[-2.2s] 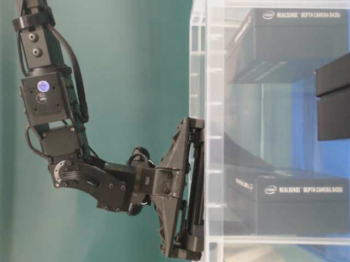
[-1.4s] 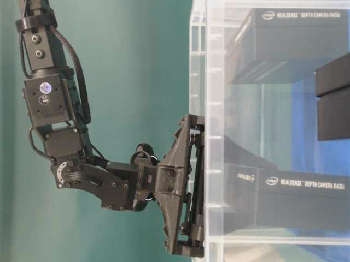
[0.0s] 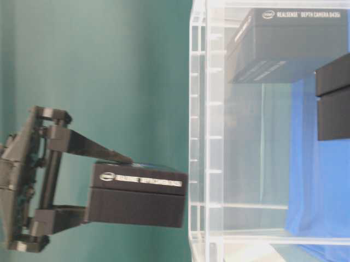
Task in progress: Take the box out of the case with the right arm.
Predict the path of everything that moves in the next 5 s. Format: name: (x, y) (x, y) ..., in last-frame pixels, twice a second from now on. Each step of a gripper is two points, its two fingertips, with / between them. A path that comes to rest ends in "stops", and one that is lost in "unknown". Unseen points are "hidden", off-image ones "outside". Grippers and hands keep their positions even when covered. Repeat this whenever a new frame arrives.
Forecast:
black RealSense camera box: (137, 194) (118, 192) (118, 192) (118, 192) (118, 192) (118, 192) (118, 192) (118, 193) (103, 208) (76, 231) (67, 246)
robot's right gripper: (114, 210)/(122, 162) (97, 208)/(106, 160) (97, 208)/(106, 160) (97, 208)/(106, 160) (97, 208)/(106, 160) (97, 208)/(105, 160) (97, 208)/(106, 160) (96, 209)/(105, 161) (84, 227)/(95, 167) (53, 260)/(72, 173) outside/(66, 175)

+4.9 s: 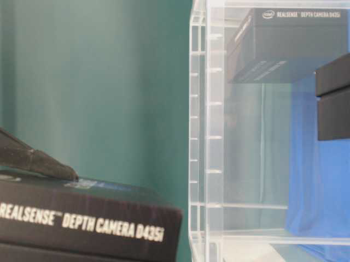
black RealSense camera box: (67, 246) (67, 246) (256, 261) (349, 261) stops
robot's right gripper: outside/(65, 175) outside/(66, 176) outside/(191, 214) outside/(344, 231) outside outside outside outside/(226, 188) outside/(171, 176) (138, 245)/(144, 135) (116, 94)/outside

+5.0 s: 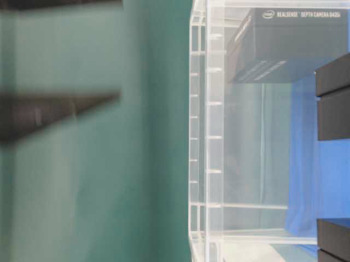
robot's right gripper: (117, 99)/outside outside outside outside outside outside outside (143, 65)/(151, 6) (145, 83)/(152, 23) stops

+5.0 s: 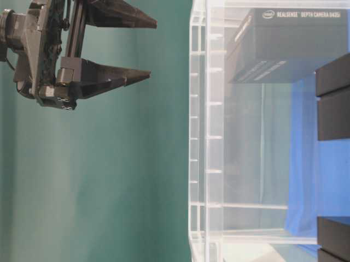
black RealSense camera box: (287, 46) (287, 46) (287, 46) (287, 46) (287, 46) (287, 47) (287, 47) (287, 44) (274, 44) (213, 42) (152, 40)
robot's right gripper: (146, 80)/(152, 21) (146, 81)/(152, 21) (147, 81)/(153, 21) (178, 80)/(180, 20) (221, 84)/(223, 26) (246, 87)/(246, 28) (253, 86)/(253, 27) (254, 76)/(253, 32) (240, 77)/(239, 32) (163, 76)/(162, 31) (110, 71)/(109, 26)

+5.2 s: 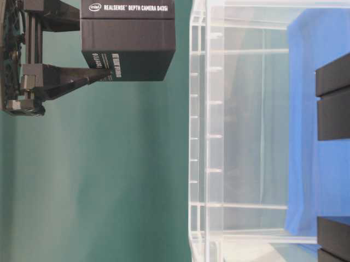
black RealSense camera box: (128, 39) (128, 39) (128, 39) (129, 39) (126, 37) (112, 18) (92, 4) (76, 0) (179, 0) (345, 0) (347, 0)
robot's right gripper: (106, 71)/(105, 26) (106, 71)/(105, 26) (106, 71)/(105, 26) (106, 71)/(105, 26) (105, 70)/(104, 25) (86, 61)/(86, 5) outside outside outside outside outside

